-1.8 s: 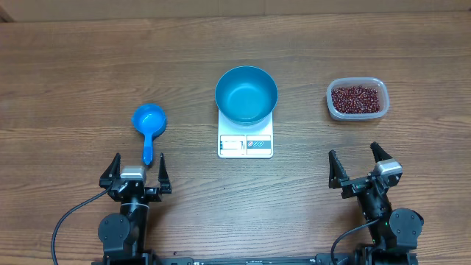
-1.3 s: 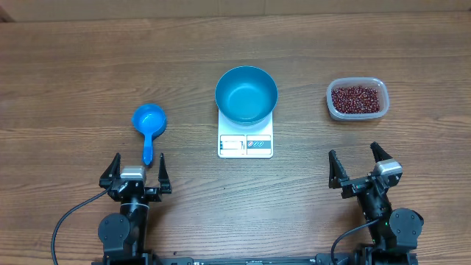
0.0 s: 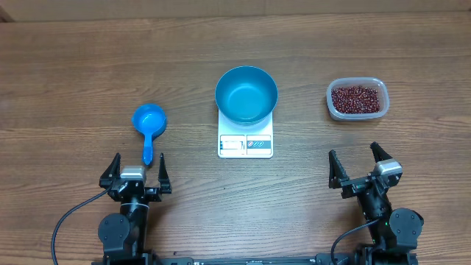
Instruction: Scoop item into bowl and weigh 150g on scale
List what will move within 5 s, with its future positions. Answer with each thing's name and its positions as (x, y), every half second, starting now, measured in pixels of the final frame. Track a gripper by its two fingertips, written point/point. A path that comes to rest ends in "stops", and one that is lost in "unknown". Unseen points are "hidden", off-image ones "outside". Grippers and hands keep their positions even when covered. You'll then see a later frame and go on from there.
robot's left gripper: (121, 155)/(161, 155) (121, 155)/(161, 155) (121, 155)/(161, 155) (121, 155)/(161, 155) (121, 155)/(161, 155) (122, 155)/(162, 155) (123, 158)/(163, 158) (116, 141)/(158, 141) (115, 107)/(155, 107) (116, 93)/(154, 99) (110, 102)/(144, 108)

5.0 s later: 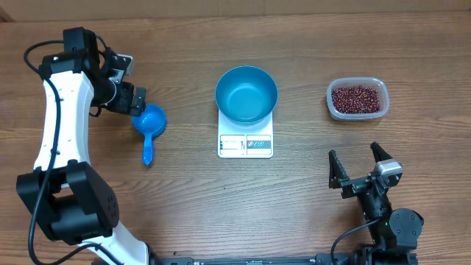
robot's left gripper: (110, 102)/(144, 108) (110, 99)/(144, 105) (115, 105)/(148, 111) (120, 114)/(152, 120) (118, 113)/(151, 119) (117, 115)/(149, 121) (124, 120)/(155, 125) (129, 121)/(152, 124) (139, 123)/(144, 123) (143, 124)/(143, 124) (150, 124)/(150, 124)

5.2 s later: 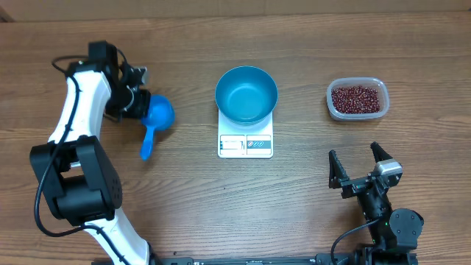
blue measuring scoop: (155, 120) (152, 98) (167, 99) (177, 107) (188, 113) (189, 111) (192, 105) (200, 92) (209, 83) (226, 86) (242, 90)
robot's left gripper: (145, 112)/(146, 112) (140, 89)/(140, 89) (154, 94)/(154, 94) (154, 121)/(155, 121) (165, 121)/(166, 121) (166, 118)/(166, 118) (171, 120)/(171, 120) (179, 103)/(179, 103) (191, 100)/(191, 99) (217, 106)/(217, 105) (227, 109)/(227, 109)
robot's right gripper: (332, 152)/(371, 143) (332, 152)/(371, 143) (333, 152)/(371, 143) (333, 152)/(371, 144) (333, 151)/(371, 142) (337, 150)/(371, 145) (333, 130)/(363, 127) (312, 99)/(319, 100) (305, 88)/(306, 101) (278, 83)/(281, 99) (273, 82)/(276, 95)

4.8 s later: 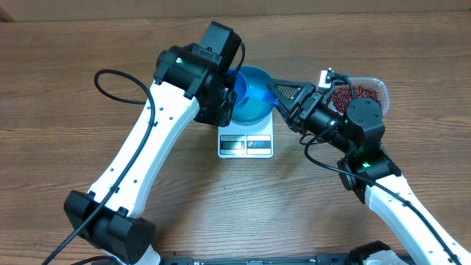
blue measuring scoop: (240, 91) (244, 89) (247, 89) (250, 89) (253, 89) (255, 88) (255, 88) (255, 88) (255, 89) (257, 95) (259, 100)
robot's left gripper: (226, 110)/(226, 109) (231, 109)/(231, 109) (234, 110)/(234, 109) (235, 109)/(235, 109) (241, 109)/(241, 108) (240, 108)/(240, 108) (240, 109)/(240, 107) (236, 128)/(245, 88) (231, 127)/(242, 87) (196, 112)/(220, 72) (157, 94)/(203, 92)
robot's right gripper: (271, 83)/(275, 97) (273, 81)/(276, 95) (274, 83)/(276, 93) (275, 86)/(275, 90) (275, 86)/(275, 90) (275, 88)/(275, 89) (275, 88)/(275, 88) (275, 88)/(275, 88) (276, 88)/(276, 88) (278, 89)/(278, 89) (277, 92)/(277, 92)

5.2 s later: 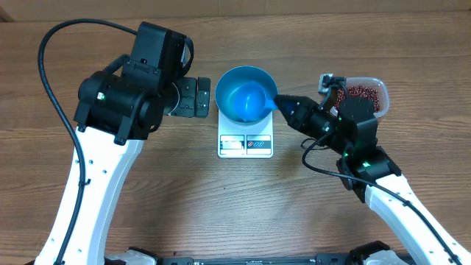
blue measuring scoop: (260, 102) (265, 96) (300, 102) (337, 91) (365, 93) (358, 98) (356, 98) stops
robot's left gripper: (155, 91)/(201, 94) (154, 89)/(200, 95) (154, 88)/(201, 94) (164, 85)/(210, 93) (212, 110)/(228, 121) (255, 128)/(255, 128) (259, 146)/(259, 146) (251, 150)/(251, 150) (252, 145)/(252, 145) stops
robot's right gripper: (277, 99)/(277, 99) (280, 91)/(280, 91) (308, 95)/(308, 95) (336, 86)/(336, 86) (364, 91)/(364, 91) (360, 92)/(360, 92) stops

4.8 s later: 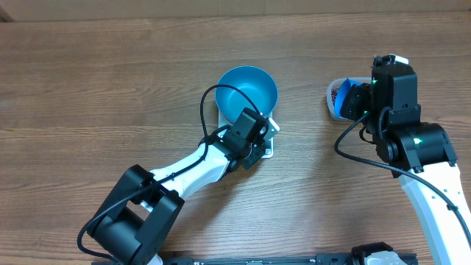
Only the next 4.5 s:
robot's left gripper: (252, 142)/(252, 142) (251, 142)/(251, 142) (251, 142)/(251, 142) (251, 140)/(256, 146) (233, 118)/(262, 146) (206, 125)/(240, 148) (200, 121)/(233, 146) (197, 121)/(231, 146) (192, 116)/(222, 143) (195, 117)/(222, 146)

